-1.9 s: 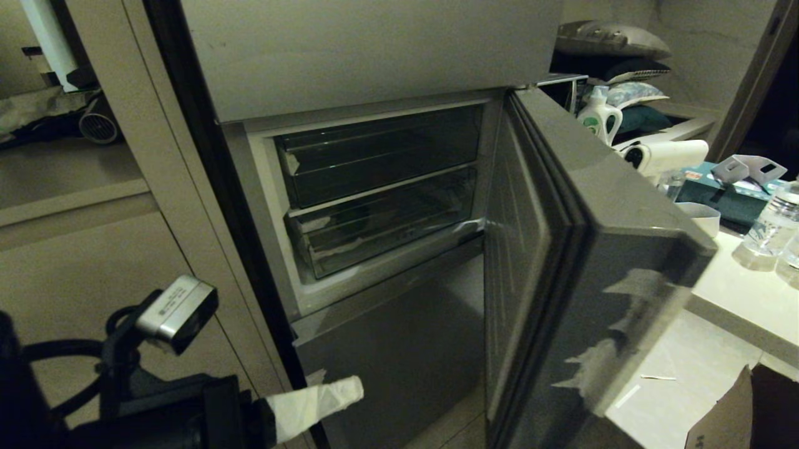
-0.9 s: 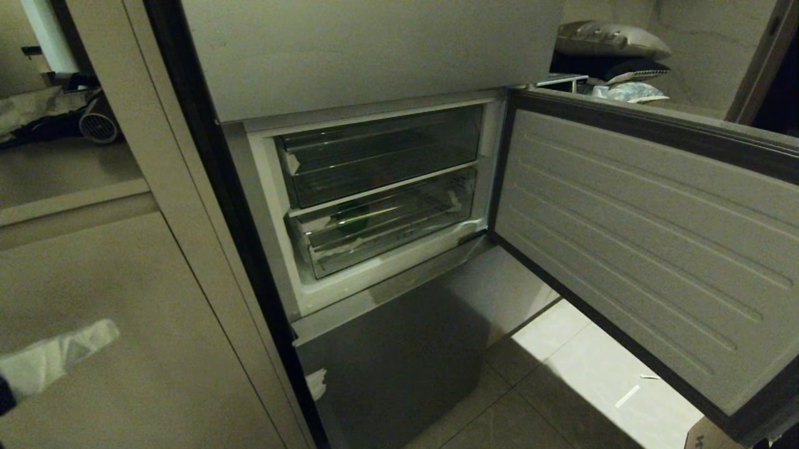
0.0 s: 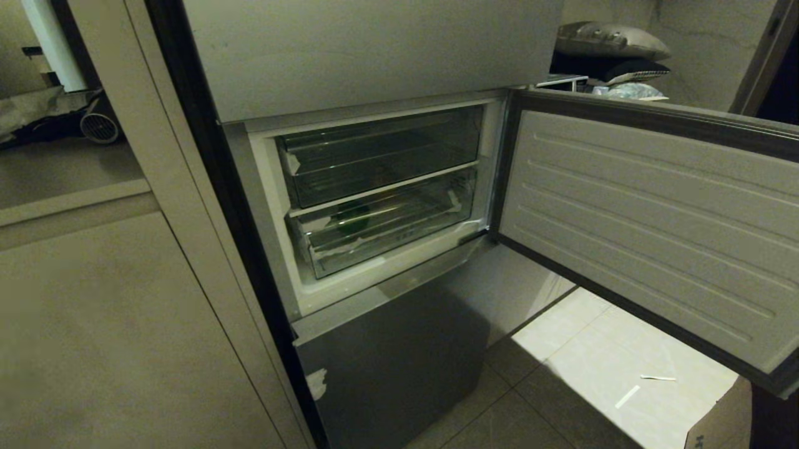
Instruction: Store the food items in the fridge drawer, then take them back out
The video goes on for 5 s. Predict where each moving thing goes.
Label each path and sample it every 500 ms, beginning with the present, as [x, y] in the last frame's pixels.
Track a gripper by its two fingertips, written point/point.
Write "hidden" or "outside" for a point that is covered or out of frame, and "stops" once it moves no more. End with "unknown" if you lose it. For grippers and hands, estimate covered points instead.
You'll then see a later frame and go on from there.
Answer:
gray fridge door: [662, 223] [662, 223] [659, 223] [706, 217] [769, 259] [795, 309] hidden hidden hidden hidden hidden
clear plastic drawer: [387, 223] [387, 223] [387, 223] [472, 222] [602, 236] [662, 248] stops
green bell pepper: [352, 221] [352, 221] [352, 221] [429, 216] [541, 226] [596, 233] stops
brown potato: [383, 180] [383, 180] [383, 180] [464, 180] [578, 193] [635, 203] stops
robot's right gripper: outside outside outside outside outside outside outside [648, 290]/[684, 283] [581, 243]/[628, 238] [551, 243]/[601, 237] [545, 233]/[597, 228]

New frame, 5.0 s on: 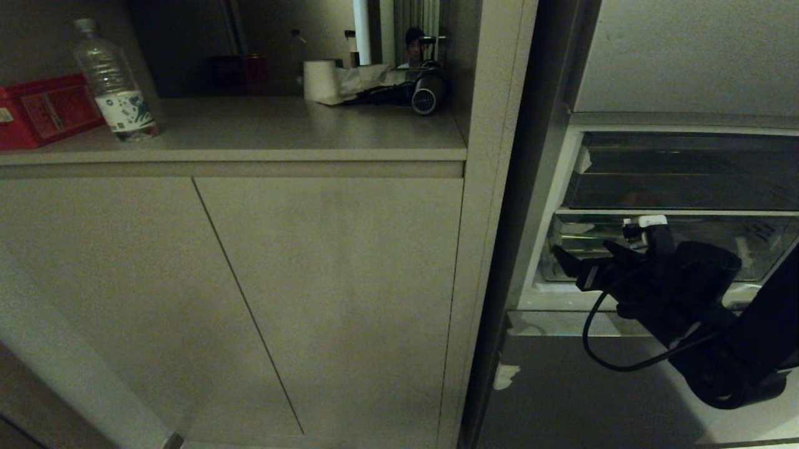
clear plastic drawer: [664, 248] [664, 248] [664, 248] [668, 252] [672, 255] [676, 259] [682, 271] [685, 276] [685, 277] [685, 277] [689, 286]
green bell pepper: [598, 233] [598, 233] [598, 233] [602, 236] [608, 239] [613, 242] [629, 261] [635, 269] [635, 269] [635, 269] [646, 281]
brown potato: [638, 203] [638, 203] [638, 203] [642, 207] [647, 210] [651, 214] [670, 228] [676, 233] [677, 233] [677, 233] [686, 241]
robot's right gripper: [545, 233]/[597, 228] [538, 229]/[589, 224] [532, 226]/[583, 222] [538, 224]/[569, 221] [539, 225]/[541, 225] [553, 242]/[555, 241] [576, 288]/[600, 285] [623, 297]/[678, 294] [654, 201]/[727, 206] [625, 227]/[695, 231] [622, 244]/[693, 245]

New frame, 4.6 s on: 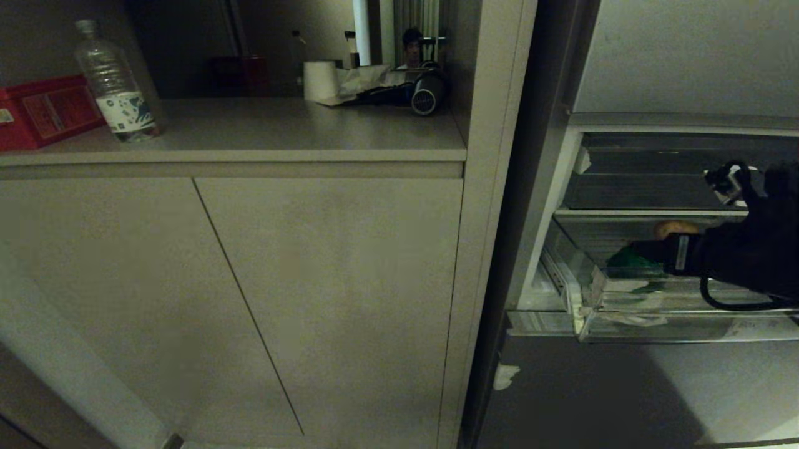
clear plastic drawer: [685, 277] [690, 288] [695, 299] stops
green bell pepper: [635, 269] [648, 284] [661, 298] [665, 303] [665, 303] [665, 303] [665, 303] [667, 302] [703, 284] [766, 262] hidden
brown potato: [677, 233] [689, 243] [701, 253] hidden [704, 256] hidden hidden hidden [704, 256] stops
robot's right gripper: [620, 229]/[690, 233] [627, 247]/[700, 248] [658, 270]/[736, 269] [640, 261]/[714, 260] [628, 275]/[697, 276] [618, 283]/[683, 284] [618, 288]/[676, 289] [623, 283]/[672, 284] [655, 268]/[711, 269] [721, 241]/[788, 241] outside

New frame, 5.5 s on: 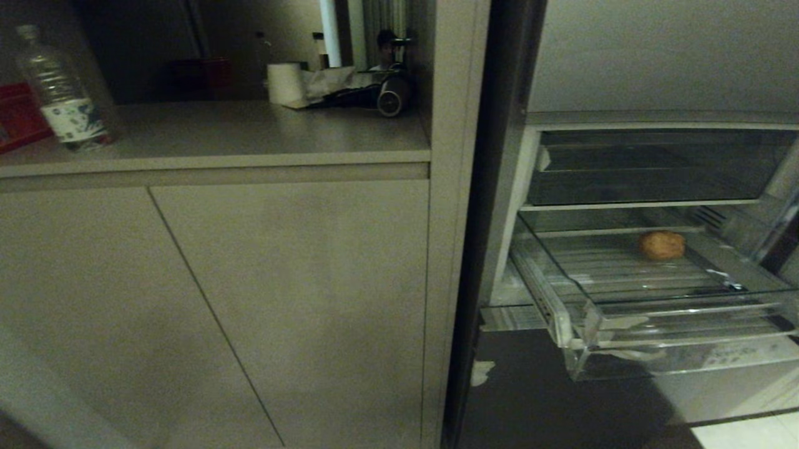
gray fridge door: [789, 256] [743, 239] [697, 222] stops
clear plastic drawer: [657, 291] [572, 277] [488, 263] stops
brown potato: [663, 246] [577, 231] [492, 216] stops

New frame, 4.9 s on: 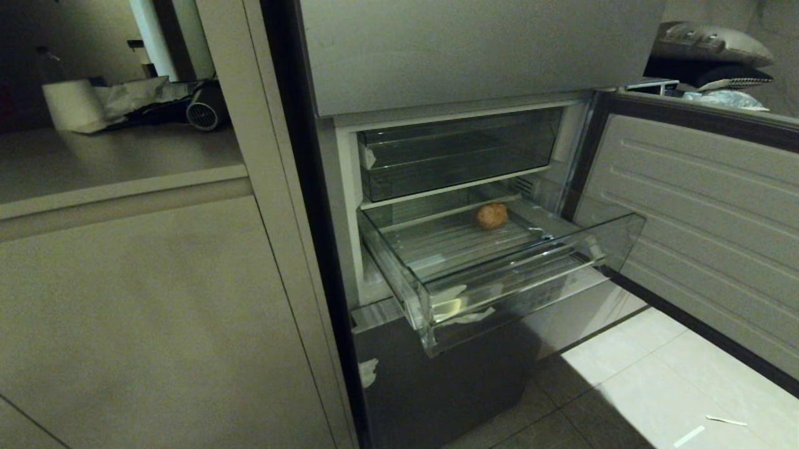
gray fridge door: [697, 222] [697, 222] [697, 222] [697, 222] [695, 235] [691, 262] [688, 280] stops
clear plastic drawer: [488, 263] [488, 263] [488, 263] [488, 263] [487, 270] [485, 287] [484, 299] stops
brown potato: [492, 216] [492, 216] [492, 216] [492, 216] [491, 221] [489, 235] [488, 246] stops
robot's right gripper: outside outside outside outside [798, 169]/outside [754, 172]/[755, 172] [670, 204]/[672, 203] [618, 222]/[620, 222] [561, 226]/[562, 226] [566, 229]/[567, 228] [580, 229]/[581, 229]

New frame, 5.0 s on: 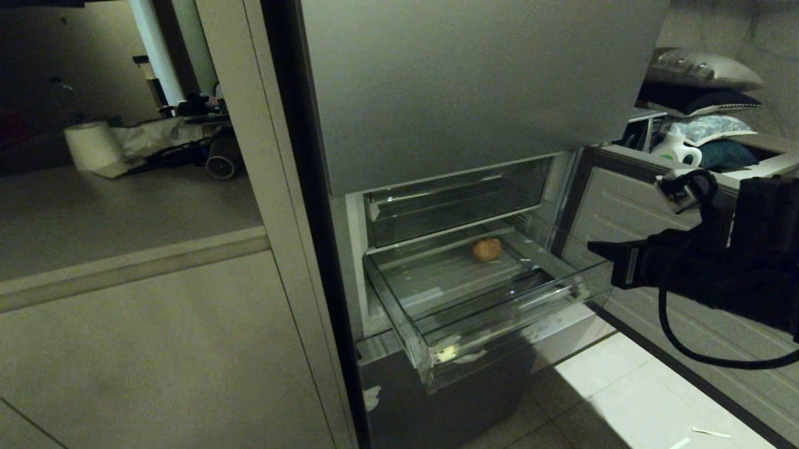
gray fridge door: [688, 286] [697, 298] [702, 306] stops
clear plastic drawer: [483, 303] [487, 331] [489, 344] stops
brown potato: [487, 249] [495, 271] [497, 279] stops
robot's right gripper: [580, 229]/[581, 229] [582, 248]/[583, 248] [591, 273]/[593, 273] [565, 291]/[585, 289] [532, 273]/[570, 269] [510, 274]/[551, 269] [495, 270]/[535, 263] [489, 268]/[527, 260] [485, 270]/[523, 263] [486, 276]/[524, 268] [499, 295]/[539, 287]

